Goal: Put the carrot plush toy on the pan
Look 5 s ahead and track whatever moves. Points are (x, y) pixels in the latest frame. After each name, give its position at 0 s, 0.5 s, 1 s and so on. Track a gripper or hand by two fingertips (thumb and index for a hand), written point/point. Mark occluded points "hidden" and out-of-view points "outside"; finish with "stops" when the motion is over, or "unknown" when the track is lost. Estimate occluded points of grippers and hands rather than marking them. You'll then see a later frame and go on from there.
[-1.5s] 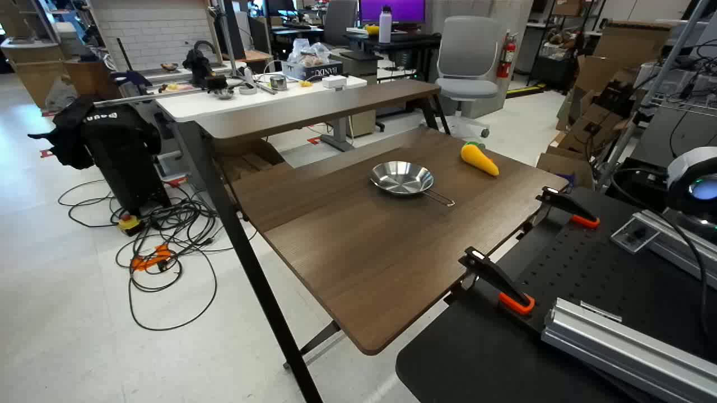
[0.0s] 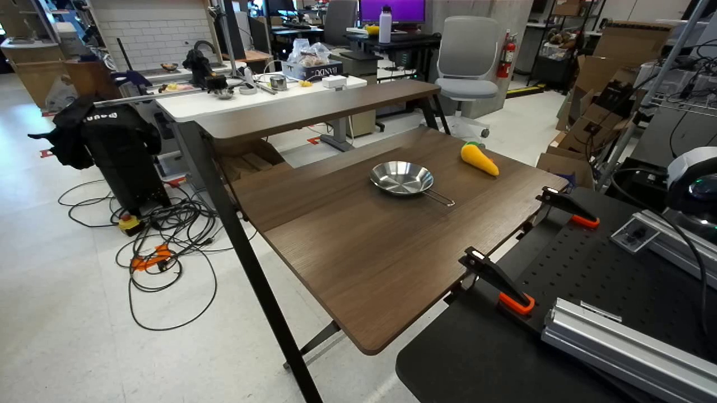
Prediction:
human hand: outside outside outside outside outside (641, 76)/(623, 92) (629, 89)/(610, 102) (617, 101)/(597, 112) (608, 112)/(587, 122) (608, 117)/(586, 125) (612, 117)/(590, 125)
gripper: outside outside (611, 11)/(583, 13) (596, 57)/(565, 61) (582, 84)/(550, 90) (556, 94)/(525, 101) (531, 113)/(501, 121) (513, 122)/(485, 131) (501, 134)/(475, 144) (492, 144)/(466, 155) (482, 154)/(467, 161)

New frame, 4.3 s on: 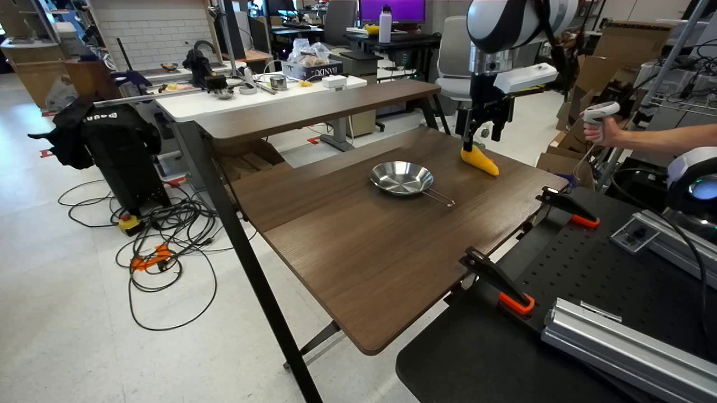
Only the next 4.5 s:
orange carrot plush toy: (479, 159) (479, 159) (477, 157) (464, 141) (438, 124) (411, 124) (399, 137) (397, 150) (395, 164) (394, 174)
human hand: (606, 118)/(585, 125) (610, 117)/(588, 125) (620, 105)/(596, 114) (634, 78)/(608, 89) (641, 62)/(613, 75) (643, 60)/(615, 71) (654, 64)/(629, 73) (671, 51)/(644, 57) (689, 38)/(660, 42) (700, 29)/(671, 31)
gripper: (495, 140)/(469, 150) (487, 150)/(465, 160) (476, 155)/(468, 159) (462, 140)/(459, 142) (433, 115)/(431, 116) (402, 121)/(399, 122) (393, 133)/(390, 134) (401, 137)/(392, 143) (414, 121)/(391, 135) (420, 99)/(395, 113)

